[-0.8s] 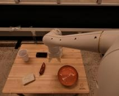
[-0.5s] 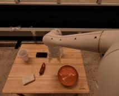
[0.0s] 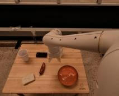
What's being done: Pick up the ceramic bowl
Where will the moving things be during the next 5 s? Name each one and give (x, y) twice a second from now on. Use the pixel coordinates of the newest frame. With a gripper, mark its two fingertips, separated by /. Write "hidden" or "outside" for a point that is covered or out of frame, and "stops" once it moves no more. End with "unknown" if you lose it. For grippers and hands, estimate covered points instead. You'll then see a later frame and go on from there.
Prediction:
orange ceramic bowl: (68, 76) (68, 76) (68, 76) (68, 76) (68, 76) (68, 76) (68, 76) (68, 76) (67, 75) (67, 73) (66, 68)
robot's right gripper: (49, 62)/(61, 62) (50, 62)/(61, 62) (50, 62)/(61, 62) (50, 62)/(62, 62) (60, 65)/(71, 66) (69, 69)/(80, 72) (73, 72)/(83, 76) (72, 74)/(82, 79) (73, 77)/(78, 79) (75, 76)/(76, 77) (75, 72)/(75, 72)

